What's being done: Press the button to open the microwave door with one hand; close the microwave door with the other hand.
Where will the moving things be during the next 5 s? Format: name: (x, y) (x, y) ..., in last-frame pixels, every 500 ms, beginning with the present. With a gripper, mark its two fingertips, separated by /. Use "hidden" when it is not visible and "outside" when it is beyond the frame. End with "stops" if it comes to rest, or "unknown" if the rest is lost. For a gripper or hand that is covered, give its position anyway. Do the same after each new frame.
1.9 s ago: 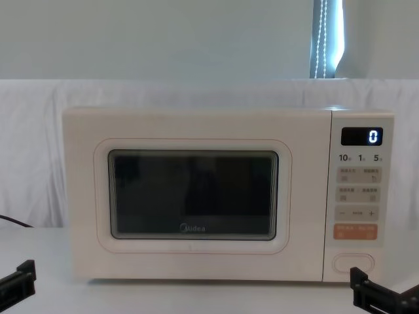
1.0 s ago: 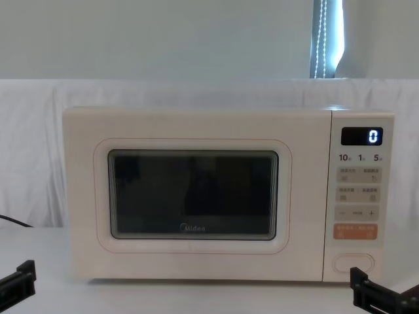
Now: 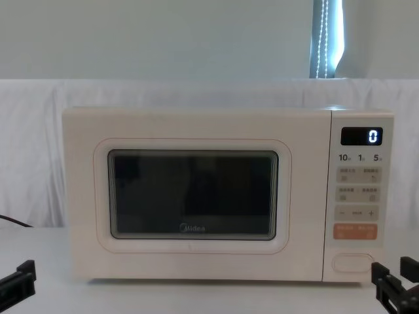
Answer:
right gripper: (377, 271)/(405, 266) (386, 271)/(401, 268) (388, 267)/(396, 265) (382, 257)/(390, 255) (375, 252)/(383, 251) (372, 257)/(379, 256) (370, 262)/(377, 261) (362, 265)/(369, 264) (357, 267)/(364, 266) (352, 265)/(360, 265) (351, 264)/(358, 263)

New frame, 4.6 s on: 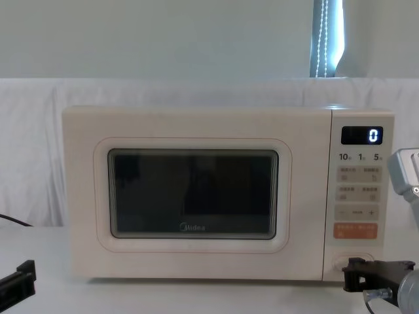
white microwave door: (196, 194) (196, 194) (196, 194) (196, 194) (196, 194) (196, 194) (176, 211) (152, 221) (129, 220) stops
right gripper: (352, 265)/(359, 264) (351, 264)/(358, 263) (350, 263)/(356, 262) (348, 261)/(355, 261) (346, 260)/(353, 259) (343, 258)/(350, 257) (340, 259)/(347, 258) (335, 259)/(343, 258) (333, 260)/(340, 259) (347, 262)/(354, 261) (373, 253)/(381, 252)

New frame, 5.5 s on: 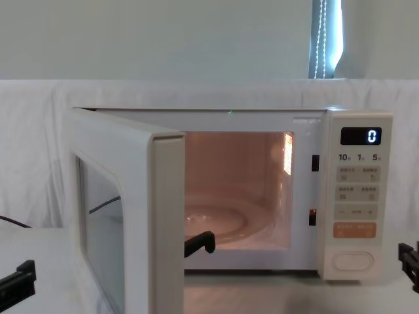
right gripper: (403, 252)/(418, 251) (414, 265)/(418, 263) (416, 270)/(418, 267) stops

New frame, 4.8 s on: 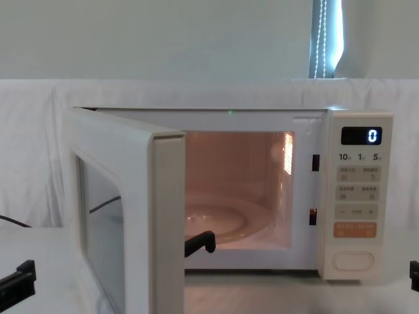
white microwave door: (130, 221) (130, 221) (130, 221) (130, 221) (130, 221) (130, 221) (134, 221) (159, 220) (188, 215) (199, 208) (201, 200)
left gripper: (30, 270)/(0, 270) (28, 269)/(0, 269) (13, 268)/(0, 268) outside outside outside (69, 150)/(63, 148) (122, 143)/(116, 141) (162, 135)/(155, 133) (186, 132)/(178, 131) (198, 132)/(190, 130)

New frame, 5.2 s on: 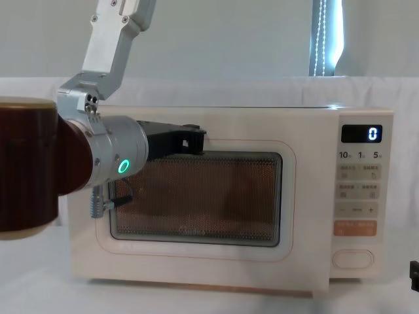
left gripper: (198, 135)/(190, 133) (193, 132)/(185, 130) (194, 133)/(186, 131) (186, 123)/(178, 121) (161, 109)/(148, 108) (103, 132)/(62, 128) (43, 179)/(0, 175) (15, 221)/(0, 219) (4, 237)/(0, 236) stops

